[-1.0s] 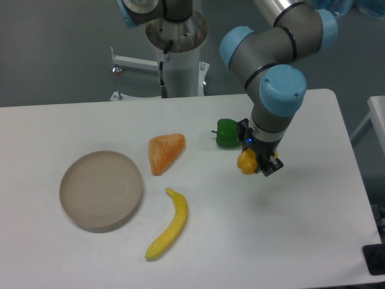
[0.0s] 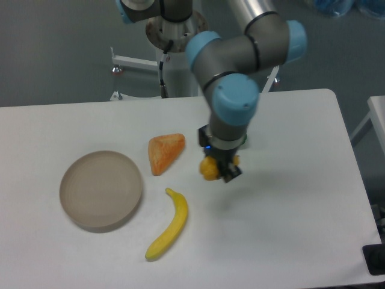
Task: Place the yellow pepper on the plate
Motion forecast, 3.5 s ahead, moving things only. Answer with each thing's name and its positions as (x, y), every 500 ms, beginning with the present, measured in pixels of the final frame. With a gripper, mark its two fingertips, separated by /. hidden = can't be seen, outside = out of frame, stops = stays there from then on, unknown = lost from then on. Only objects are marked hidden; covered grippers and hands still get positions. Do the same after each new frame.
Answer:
yellow pepper: (218, 166) (157, 176) (113, 184) (107, 187) (103, 188) stops
gripper: (224, 171)/(219, 164) (157, 187)/(151, 180) (111, 192)/(106, 185) (107, 196)/(97, 180) (118, 202)/(101, 176) (188, 192)/(165, 167) (245, 175)/(224, 148) (266, 171)/(247, 144)

